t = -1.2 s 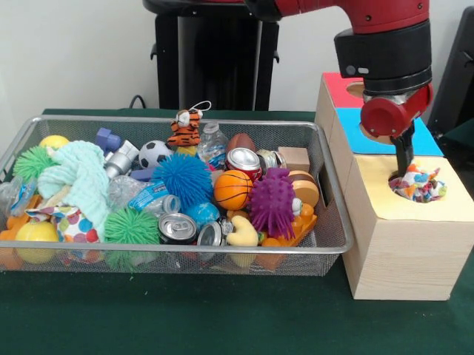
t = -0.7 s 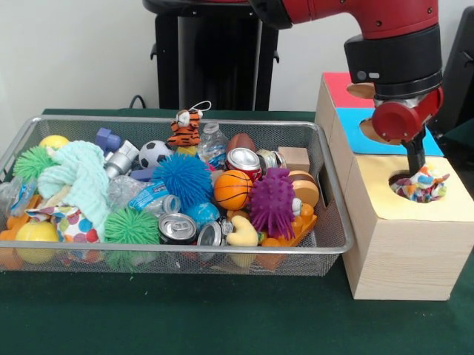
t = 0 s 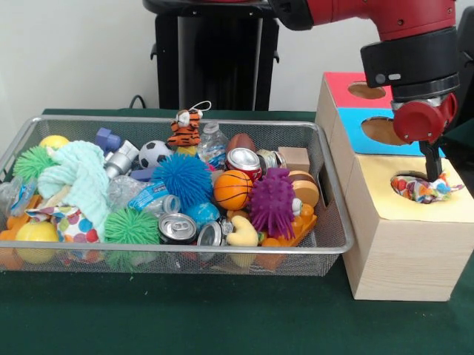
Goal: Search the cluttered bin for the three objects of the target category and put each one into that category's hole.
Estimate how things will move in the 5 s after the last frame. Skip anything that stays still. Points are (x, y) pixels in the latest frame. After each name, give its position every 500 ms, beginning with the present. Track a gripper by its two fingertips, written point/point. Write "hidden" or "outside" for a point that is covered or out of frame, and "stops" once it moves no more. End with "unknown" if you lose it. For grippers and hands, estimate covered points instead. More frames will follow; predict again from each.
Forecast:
colorful polka-dot cloth: (426, 188) (427, 187) (416, 196) (406, 198) (407, 197) (410, 192) (413, 189) stops
gripper: (440, 187)/(440, 187) (443, 189)/(443, 189) (407, 205)/(407, 205) (391, 214)/(391, 214) (390, 212)/(390, 212) (394, 186)/(394, 186) (386, 168)/(386, 168) (370, 166)/(370, 166) (305, 155)/(305, 155) (201, 151)/(201, 151) (136, 190)/(136, 190)

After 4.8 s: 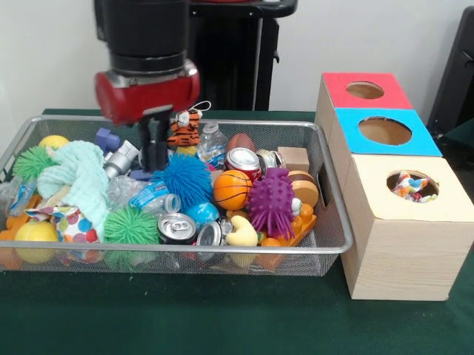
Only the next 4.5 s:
gripper: (145, 175)/(145, 175) (157, 201)/(134, 212) (116, 176)/(85, 192) (17, 166)/outside (1, 166)/outside (19, 184)/outside (26, 199)/outside (49, 206)/(14, 218) (67, 208)/(34, 220) (88, 215)/(56, 227)

